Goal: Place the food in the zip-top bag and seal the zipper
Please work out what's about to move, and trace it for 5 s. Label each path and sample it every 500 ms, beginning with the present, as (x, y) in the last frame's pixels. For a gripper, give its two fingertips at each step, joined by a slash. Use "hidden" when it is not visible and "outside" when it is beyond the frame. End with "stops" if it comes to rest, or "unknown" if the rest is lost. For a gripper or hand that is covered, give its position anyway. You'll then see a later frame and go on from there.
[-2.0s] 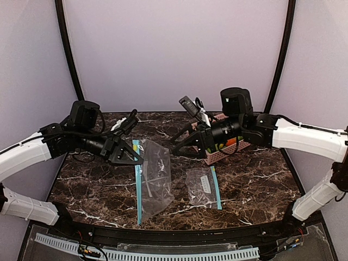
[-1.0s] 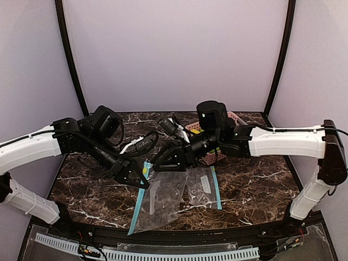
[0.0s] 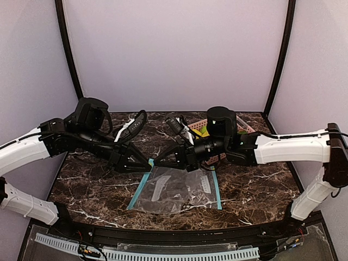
large clear zip-top bag with blue zipper: (163, 190) (164, 190) (167, 184) (179, 175) (187, 165) (175, 157) (168, 152) (163, 148) (160, 145) (161, 147) (161, 149)
left gripper: (152, 167)/(150, 170) (154, 166)/(152, 169) (154, 169)/(152, 172) (153, 172)/(151, 175) (152, 176)/(150, 179) (143, 168)/(142, 172) (142, 164)/(140, 168) (143, 162)/(142, 165) (144, 161)/(143, 164) (151, 159)/(148, 163) (159, 152)/(155, 158)
right gripper: (153, 161)/(155, 164) (159, 158)/(160, 160) (168, 150)/(169, 152) (183, 136)/(183, 139) (193, 125)/(193, 127) (189, 117)/(188, 122) (177, 121)/(177, 127) (163, 129)/(164, 135) (156, 138)/(157, 143) (160, 143)/(160, 146) (162, 146)/(163, 148)

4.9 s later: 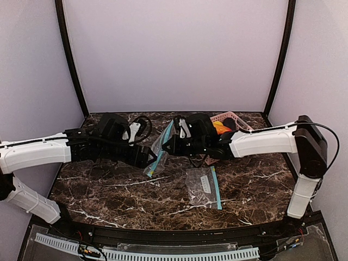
large clear zip-top bag with blue zipper: (162, 148) (161, 150) (161, 149) (160, 147) (158, 145) (155, 142) stops
yellow toy corn cob: hidden hidden hidden hidden hidden (208, 136) hidden hidden hidden hidden (210, 121)
left gripper: (157, 157)/(153, 162) (166, 139)/(161, 146) (164, 135)/(161, 139) (154, 135)/(153, 137) (148, 132)/(147, 135) (149, 130)/(148, 133) (150, 131)/(148, 133) (150, 132)/(148, 134) stops
right gripper: (162, 146)/(163, 148) (163, 146)/(163, 148) (163, 146)/(163, 149) (168, 147)/(168, 150) (175, 146)/(176, 150) (179, 131)/(181, 136) (186, 130)/(190, 135) (194, 136)/(201, 140) (202, 142)/(211, 144) (203, 141)/(211, 143) (206, 125)/(208, 130)

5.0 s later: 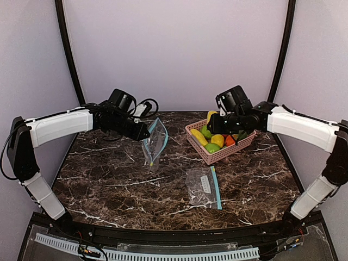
yellow toy corn cob: (212, 120) (177, 145) (169, 143) (162, 140) (158, 139) (156, 148) (151, 161) stops
right gripper: (207, 124)/(210, 129) (182, 144)/(181, 151) (173, 141)/(170, 149) (164, 137)/(161, 144) (158, 135)/(155, 142) (158, 134)/(155, 142) (170, 126)/(169, 134) (196, 124)/(201, 129) (207, 143)/(217, 146) (208, 146)/(218, 147) (207, 147)/(218, 148)

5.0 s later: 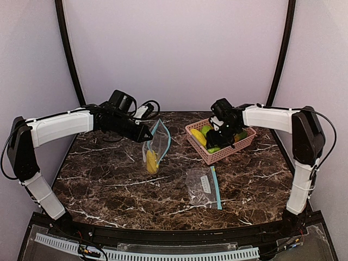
yellow toy corn cob: (152, 162) (152, 162) (152, 162) (152, 162) (152, 162) (152, 162) (152, 162) (152, 162) (152, 162) (152, 163) (162, 161)
green apple: (213, 148) (213, 148) (213, 148) (213, 147) (213, 141) (199, 133) (166, 135) (160, 147) (158, 149) (157, 149) (161, 147)
right gripper: (207, 147)/(218, 148) (213, 130)/(219, 133) (207, 146)/(219, 147) (207, 145)/(219, 146) (208, 137)/(219, 139) (197, 128)/(201, 131) (169, 129)/(167, 134) (161, 136)/(166, 142) (164, 139)/(170, 146) (169, 145)/(173, 149) (169, 139)/(171, 142)

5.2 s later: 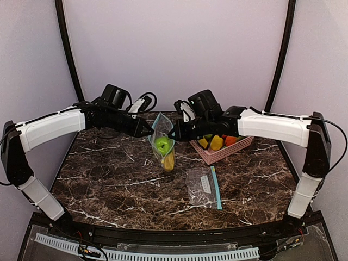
green apple: (163, 145) (161, 155) stops
round yellow lemon: (216, 143) (216, 143) (216, 143) (216, 143) (216, 143) (211, 140) (194, 131) (173, 131) (165, 131) (160, 145) (160, 144)
right gripper: (169, 134)/(170, 137) (179, 127)/(184, 132) (212, 128)/(218, 132) (211, 135)/(222, 136) (212, 141)/(224, 141) (209, 141)/(218, 140) (195, 129)/(197, 132) (176, 127)/(174, 133) (168, 127)/(165, 132) (161, 128)/(170, 135) (161, 139)/(167, 145)

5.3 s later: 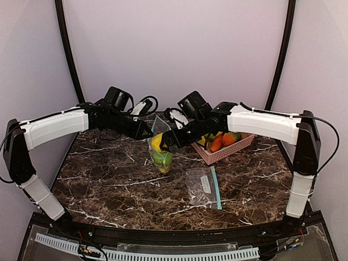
round yellow lemon: (160, 143) (159, 140) (158, 142) (158, 142) (157, 143) (157, 144) (157, 144) (161, 143) (167, 143) stops
light green pear: (208, 133) (208, 133) (208, 133) (208, 133) (208, 133) (208, 133) (208, 132) (209, 127) (206, 112) (175, 123) (156, 129)
right gripper: (160, 145)/(166, 150) (160, 141)/(166, 147) (170, 132)/(176, 138) (199, 124)/(204, 129) (203, 127)/(211, 131) (203, 129)/(212, 130) (202, 130)/(213, 130) (204, 125)/(214, 126) (205, 108)/(211, 113) (179, 120)/(179, 126) (163, 127)/(159, 133)

